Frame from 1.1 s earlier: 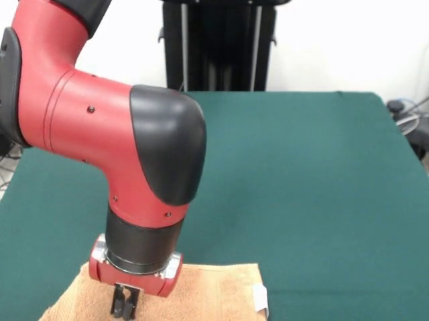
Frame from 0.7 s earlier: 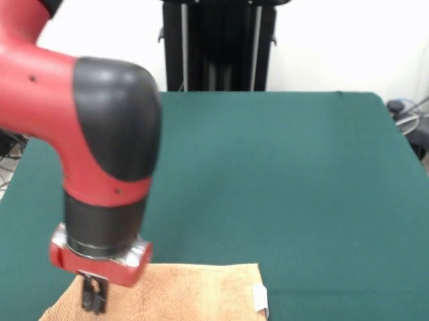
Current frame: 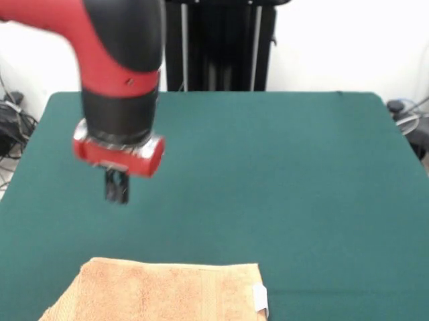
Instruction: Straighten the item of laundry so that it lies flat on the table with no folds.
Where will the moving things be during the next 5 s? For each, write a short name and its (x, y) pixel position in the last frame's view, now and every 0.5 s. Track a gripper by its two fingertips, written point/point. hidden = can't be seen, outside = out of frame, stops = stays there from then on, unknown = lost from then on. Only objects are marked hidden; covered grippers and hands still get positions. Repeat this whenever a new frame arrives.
gripper: (115, 206)/(115, 206) (162, 143)/(162, 143) (153, 178)/(153, 178) (139, 213)/(139, 213) (142, 235)/(142, 235) (142, 243)/(142, 243) (143, 244)/(143, 244) (139, 245)/(139, 245) (134, 254)/(134, 254) (135, 264)/(135, 264) (135, 265)/(135, 265)

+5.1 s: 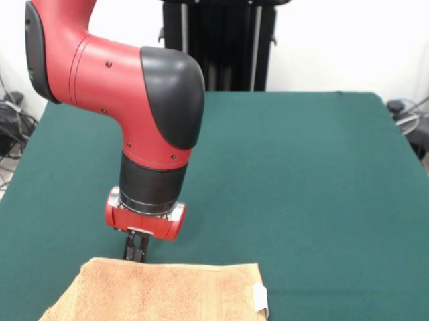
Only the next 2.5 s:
gripper: (135, 265)/(135, 265) (135, 265)/(135, 265) (135, 265)/(135, 265) (132, 264)/(131, 264) (138, 265)/(108, 259) (137, 265)/(107, 258)

